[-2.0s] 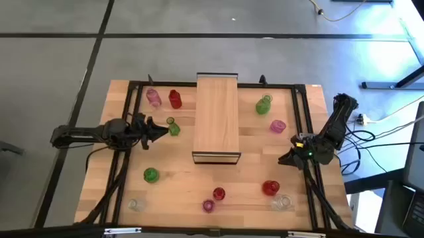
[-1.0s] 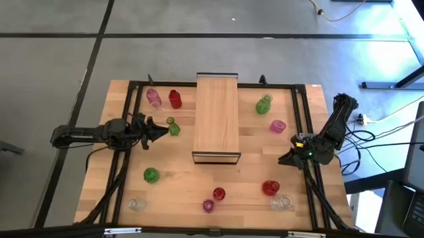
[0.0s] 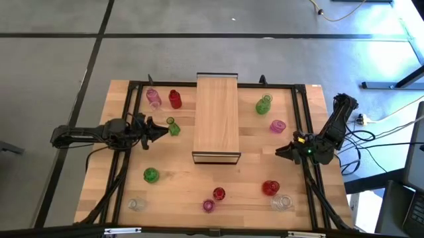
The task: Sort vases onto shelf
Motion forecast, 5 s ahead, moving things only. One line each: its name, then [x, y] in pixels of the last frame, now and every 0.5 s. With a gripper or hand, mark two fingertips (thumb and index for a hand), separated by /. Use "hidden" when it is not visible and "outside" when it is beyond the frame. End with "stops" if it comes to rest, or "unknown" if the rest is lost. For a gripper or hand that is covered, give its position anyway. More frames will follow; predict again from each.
robot's left gripper: [169, 130]/[169, 132] [166, 117]/[166, 117] [158, 106]/[158, 106] [135, 88]/[134, 90] [157, 85]/[157, 88] [164, 86]/[166, 89] [173, 92]/[174, 95] [178, 87]/[179, 89] [176, 79]/[178, 81] [188, 93]/[190, 95] [163, 97]/[166, 99]
robot's right gripper: [275, 153]/[276, 151] [275, 143]/[275, 143] [280, 129]/[279, 130] [302, 108]/[298, 107] [310, 89]/[311, 82] [292, 89]/[304, 80] [263, 90]/[272, 81] [259, 86]/[267, 78] [263, 80]/[273, 73] [247, 87]/[256, 80] [243, 90]/[254, 82]

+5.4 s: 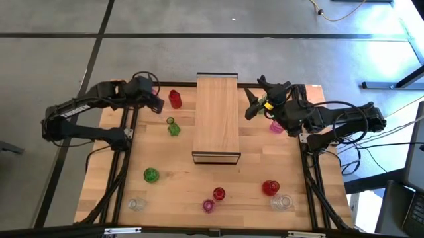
clear glass vase: [156, 112] [156, 112] [156, 112] [156, 112] [156, 112] [157, 112] [159, 111] [175, 101] [196, 86] [205, 93] [212, 105]
human hand: outside outside outside outside [268, 7]/[262, 8] [281, 23]/[275, 22] outside outside outside outside outside
robot's left gripper: [153, 96]/[157, 98] [146, 103]/[155, 105] [146, 104]/[155, 107] [148, 104]/[155, 107] [150, 106]/[153, 107] [151, 110]/[153, 110] [151, 109]/[151, 109] [167, 91]/[168, 92] [188, 76]/[188, 76] [193, 87]/[193, 87] [201, 102]/[201, 103]
robot's right gripper: [246, 87]/[257, 80] [246, 87]/[257, 80] [245, 88]/[256, 81] [244, 89]/[255, 81] [244, 89]/[255, 81] [245, 88]/[256, 81] [245, 88]/[256, 81] [245, 88]/[256, 81] [246, 91]/[256, 84] [234, 108]/[240, 99] [220, 119]/[224, 108]

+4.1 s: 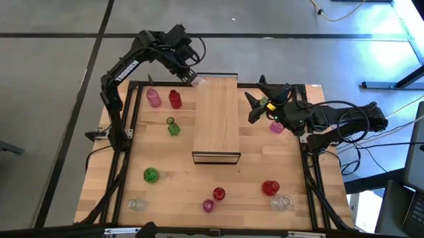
clear glass vase: [200, 83] [207, 96] [213, 108] [211, 118] [206, 129] [200, 135] [197, 136] stops
robot's left gripper: [188, 76]/[188, 77] [194, 91]/[194, 91] [203, 103]/[204, 104] [200, 111]/[200, 112] [198, 130]/[198, 131] [193, 128]/[193, 129] [192, 132]/[192, 132] [191, 133]/[192, 133] [191, 132]/[192, 133] [190, 130]/[191, 131] [195, 124]/[195, 125]
robot's right gripper: [246, 92]/[257, 85] [231, 110]/[237, 100] [218, 120]/[221, 108] [221, 107]/[227, 97] [244, 89]/[254, 82] stops

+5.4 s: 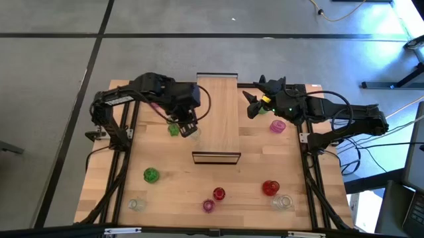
robot's left gripper: [190, 121]/[191, 123] [184, 123]/[184, 123] [179, 133]/[179, 133] [186, 137]/[186, 137] [189, 137]/[189, 137] [193, 137]/[193, 137] [194, 138]/[194, 138] [195, 138]/[195, 138] [179, 123]/[179, 123] [177, 86]/[177, 86] [172, 74]/[176, 76]
robot's right gripper: [244, 91]/[254, 84] [244, 91]/[253, 84] [243, 93]/[252, 85] [243, 93]/[252, 85] [243, 93]/[252, 85] [243, 93]/[252, 85] [243, 93]/[252, 85] [243, 93]/[252, 85] [245, 95]/[253, 88] [265, 93]/[276, 90] [267, 90]/[277, 91]

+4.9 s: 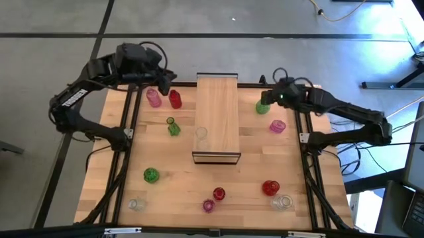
robot's left gripper: [173, 73]/[176, 76] [176, 79]/[180, 81] [177, 77]/[180, 80] [180, 75]/[183, 78] [182, 78]/[185, 81] [183, 78]/[186, 82] [183, 78]/[186, 82] [184, 79]/[186, 82] [186, 82]/[188, 86] [187, 86]/[190, 90] [187, 86]/[190, 90]
robot's right gripper: [267, 92]/[277, 93] [269, 94]/[279, 95] [264, 98]/[274, 96] [261, 112]/[271, 111] [261, 113]/[270, 112] [260, 108]/[269, 108] [261, 101]/[270, 102] [258, 99]/[267, 99] [258, 96]/[267, 96] [259, 95]/[265, 95] [255, 99]/[261, 99]

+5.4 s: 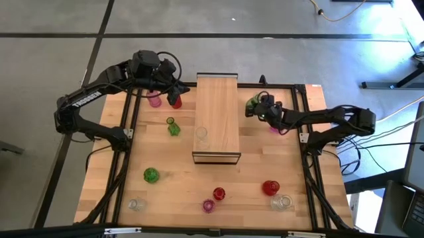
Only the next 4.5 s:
round green glass vase: [254, 104] [255, 102] [254, 97] [249, 86] [240, 79] [232, 77] stops
robot's right gripper: [253, 102]/[258, 102] [255, 100]/[261, 99] [254, 94]/[260, 93] [250, 83]/[256, 80] [239, 77]/[244, 74] [230, 77]/[235, 74] [227, 78]/[232, 75] [228, 77]/[233, 74] stops

